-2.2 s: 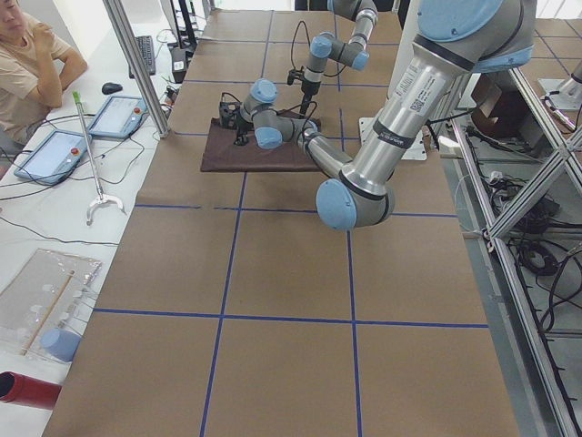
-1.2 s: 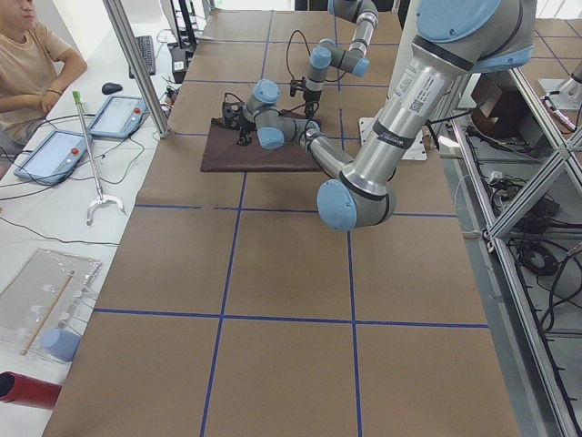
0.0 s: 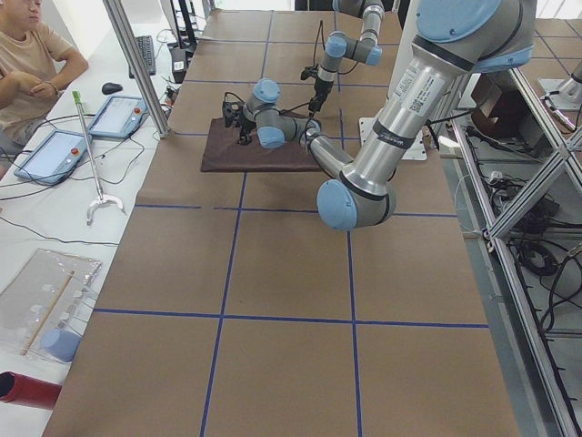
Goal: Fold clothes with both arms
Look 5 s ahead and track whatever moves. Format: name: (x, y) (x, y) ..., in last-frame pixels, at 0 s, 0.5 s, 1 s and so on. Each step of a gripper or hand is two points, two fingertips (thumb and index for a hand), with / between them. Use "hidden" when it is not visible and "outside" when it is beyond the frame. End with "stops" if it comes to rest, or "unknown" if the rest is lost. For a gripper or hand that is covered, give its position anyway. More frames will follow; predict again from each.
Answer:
dark brown T-shirt: (262, 144) (262, 144) (262, 144) (262, 144) (262, 144) (263, 143) (265, 141) (267, 139) (268, 138) stops
hand on the left: (40, 82)/(47, 89) (44, 63)/(51, 66) (48, 44)/(55, 43) (52, 26)/(59, 20) (44, 27)/(49, 19) (36, 28)/(40, 20) (33, 27)/(36, 20) stops
robot's left gripper: (239, 143)/(237, 127) (239, 142)/(237, 127) (239, 142)/(237, 127) (239, 142)/(237, 127) (239, 142)/(237, 127) (241, 138)/(239, 123) (280, 142)/(275, 126) (314, 163)/(308, 150) (322, 172)/(316, 160) (323, 169)/(320, 163) (326, 157)/(326, 157)
robot's right gripper: (310, 117)/(317, 111) (310, 121)/(318, 116) (310, 123)/(317, 117) (311, 123)/(316, 119) (313, 121)/(313, 121) (313, 117)/(313, 117) (316, 111)/(316, 111) (317, 110)/(317, 110) (317, 110)/(317, 110) (317, 110)/(317, 110) (323, 109)/(323, 109)

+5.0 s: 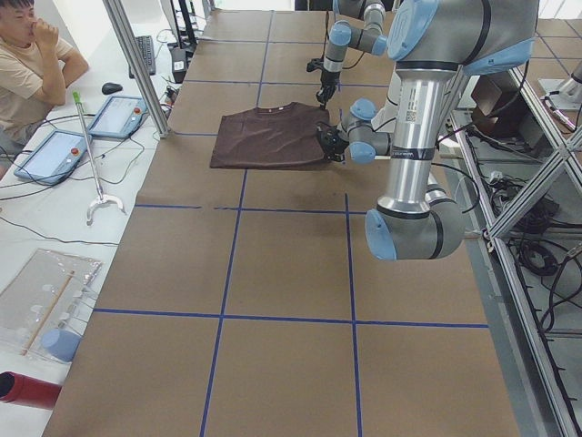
robot's left gripper: (326, 157)/(326, 157) (337, 136)/(337, 136) (302, 127)/(302, 127) (269, 136)/(269, 136) (228, 163)/(227, 157) (217, 165)/(216, 147) (246, 148)/(245, 130) (259, 141)/(259, 138) (260, 140)/(260, 140) (229, 144)/(229, 144) (204, 138)/(204, 138)
robot's right gripper: (323, 109)/(323, 109) (329, 96)/(329, 96) (299, 89)/(299, 89) (270, 95)/(270, 95) (238, 105)/(240, 103) (222, 91)/(230, 85) (229, 84)/(239, 78) (232, 83)/(241, 77) (234, 85)/(242, 79) (236, 87)/(244, 81) (238, 90)/(247, 84)

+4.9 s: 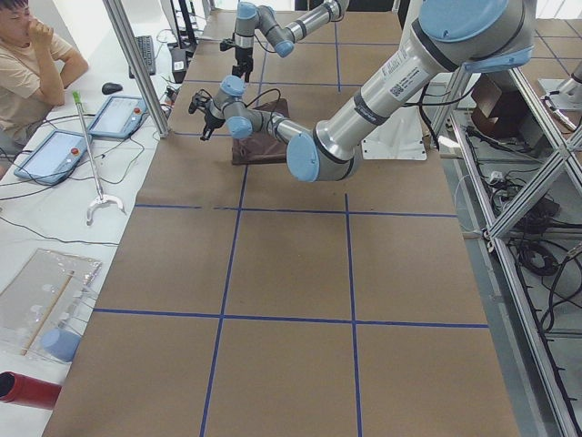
robot's left gripper: (204, 140)/(204, 140) (215, 140)/(215, 140) (183, 175)/(184, 174) (158, 238)/(171, 225) (200, 285)/(214, 257) (218, 290)/(230, 261) (243, 297)/(253, 267) (244, 306)/(255, 275) (252, 294)/(261, 263) (252, 289)/(261, 258) (250, 284)/(260, 254)
robot's right gripper: (237, 88)/(246, 82) (239, 86)/(248, 81) (235, 53)/(241, 47) (245, 23)/(246, 16) (259, 20)/(258, 13) (262, 20)/(261, 12) (273, 16)/(273, 8) (278, 4)/outside (280, 5)/outside (283, 8)/(285, 2) (285, 12)/(286, 5)

